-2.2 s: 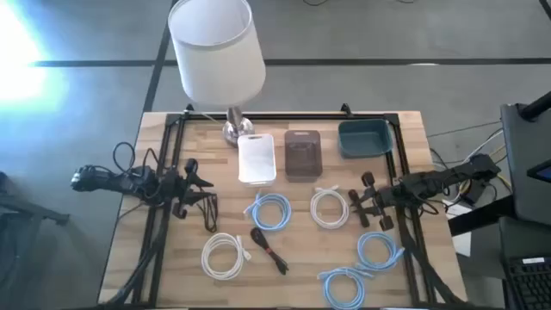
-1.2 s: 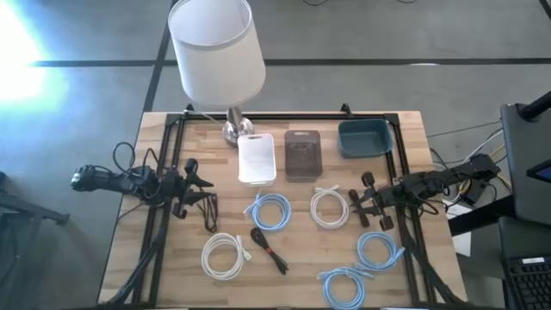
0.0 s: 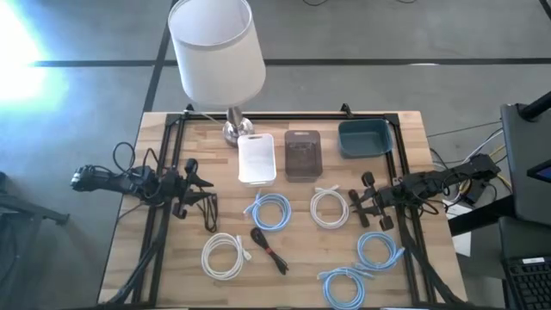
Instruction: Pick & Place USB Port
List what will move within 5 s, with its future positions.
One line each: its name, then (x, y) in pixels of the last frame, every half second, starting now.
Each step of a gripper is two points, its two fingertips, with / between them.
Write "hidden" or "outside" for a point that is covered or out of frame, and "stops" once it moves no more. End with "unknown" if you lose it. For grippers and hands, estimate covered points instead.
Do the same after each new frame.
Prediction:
thin black cable: (209, 212) (209, 212) (209, 212) (209, 212) (209, 212) (209, 212) (209, 212) (209, 212) (209, 212) (208, 213) (217, 201)
robot's left gripper: (213, 187)/(212, 194) (213, 187)/(212, 194) (213, 187)/(212, 194) (213, 187)/(212, 194) (213, 186)/(212, 193) (213, 185)/(212, 192) (214, 173)/(214, 179) (213, 178)/(215, 183) (202, 192)/(207, 195) (199, 198)/(204, 201) (211, 201)/(212, 201)
robot's right gripper: (352, 212)/(350, 207) (352, 211)/(350, 208) (352, 212)/(350, 207) (352, 211)/(350, 208) (358, 204)/(356, 200) (360, 175)/(360, 170) (356, 174)/(357, 165) (359, 170)/(360, 162) (353, 174)/(354, 166) stops

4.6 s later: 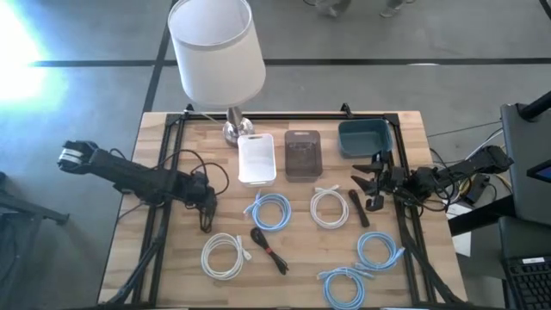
thin black cable: (208, 213) (220, 198) (232, 183) (243, 161) (250, 162) stops
robot's left gripper: (201, 198)/(206, 202) (215, 200)/(215, 200) (237, 174)/(237, 174) (246, 143)/(247, 143) (254, 149)/(255, 149) (254, 149)/(255, 150) (254, 150)/(257, 152) (256, 145)/(261, 149) (256, 144)/(262, 148) (259, 142)/(264, 146) (264, 139)/(269, 143)
robot's right gripper: (351, 175)/(352, 167) (354, 171)/(355, 163) (355, 170)/(356, 162) (355, 170)/(356, 162) (355, 170)/(356, 162) (353, 172)/(355, 163) (346, 175)/(348, 165) (350, 181)/(356, 175) (354, 201)/(360, 195) (354, 203)/(361, 198) (352, 204)/(355, 202)

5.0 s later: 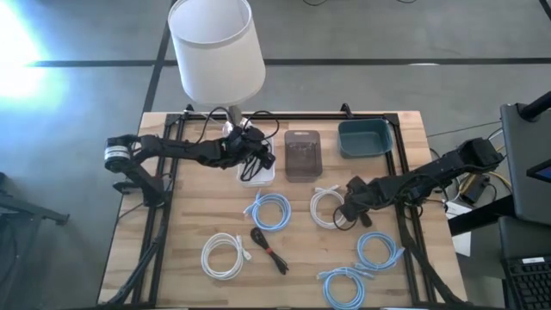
bundled black cable: (360, 208) (356, 204) (342, 182) (326, 174) (307, 173) (305, 171) (305, 171) (305, 172) (305, 172) (303, 173) (290, 171)
robot's left gripper: (264, 139)/(269, 143) (277, 146)/(281, 150) (289, 162)/(291, 168) (296, 175)/(296, 181) (303, 179)/(304, 185) (305, 171)/(306, 177) (305, 168)/(306, 175) (306, 166)/(307, 173) (306, 168)/(307, 171) (305, 171)/(305, 173) (300, 171)/(300, 173)
robot's right gripper: (352, 204)/(355, 202) (347, 199)/(348, 196) (333, 176)/(335, 174) (314, 168)/(316, 165) (300, 168)/(301, 164) (299, 164)/(299, 161) (298, 169)/(299, 165) (298, 171)/(298, 167) (298, 171)/(298, 166) (298, 174)/(298, 165) (302, 173)/(303, 162)

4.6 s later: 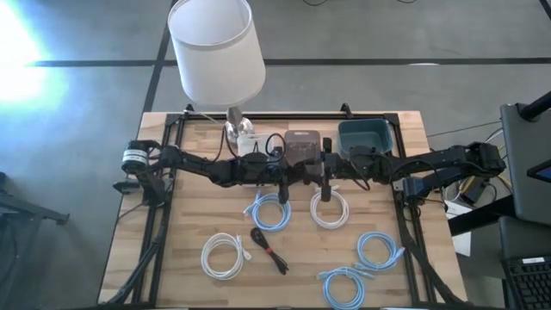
bundled black cable: (303, 173) (286, 171) (269, 168) (256, 166) stops
robot's left gripper: (304, 171)/(305, 173) (295, 168)/(296, 169) (262, 153)/(263, 155) (253, 158)/(254, 159) (252, 162)/(255, 164) (257, 152)/(262, 157) (280, 175)/(280, 183) (276, 202)/(274, 210) (270, 230)/(265, 237) (270, 249)/(265, 256) (276, 250)/(271, 257)
robot's right gripper: (298, 174)/(299, 165) (305, 169)/(306, 158) stops

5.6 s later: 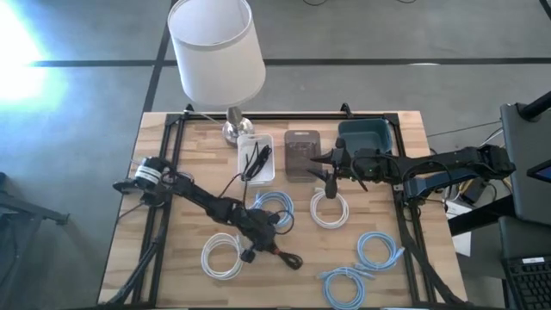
black cable with red tie: (278, 251) (283, 209) (261, 156) stops
robot's left gripper: (278, 253)/(277, 255) (281, 206)/(281, 209) (257, 157)/(259, 159) (253, 158)/(256, 160) (254, 158)/(259, 161) (257, 158)/(263, 162) (257, 162)/(262, 167) (271, 167)/(274, 174) (278, 176)/(280, 183) stops
robot's right gripper: (308, 169)/(310, 160) (308, 169)/(311, 160) (308, 168)/(310, 159) (308, 168)/(310, 159) (308, 168)/(310, 159) (308, 168)/(310, 160) (309, 171)/(312, 163) (315, 186)/(318, 178) (317, 200)/(319, 192) (324, 203)/(328, 196) (331, 194)/(335, 186)

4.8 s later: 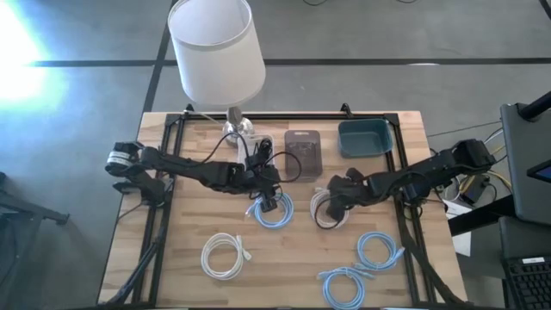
coiled white cable: (329, 208) (330, 208) (330, 209) (325, 210) (316, 196) (306, 170) (303, 148) (308, 144) (311, 149) stops
robot's left gripper: (277, 177)/(279, 185) (277, 178)/(280, 186) (277, 178)/(280, 186) (275, 179)/(278, 187) (275, 183)/(278, 190) (277, 196)/(280, 203) (276, 201)/(279, 209) (274, 201)/(278, 208) (274, 201)/(278, 208) (274, 202)/(278, 208) (268, 228)/(268, 236)
robot's right gripper: (330, 197)/(334, 190) (335, 196)/(340, 189) (336, 198)/(339, 193) (331, 198)/(331, 197) (325, 173)/(326, 172) (310, 158)/(311, 157) (312, 134)/(313, 133) (314, 128)/(315, 127) (318, 136)/(319, 135) (316, 138)/(320, 134) (314, 144)/(318, 139)

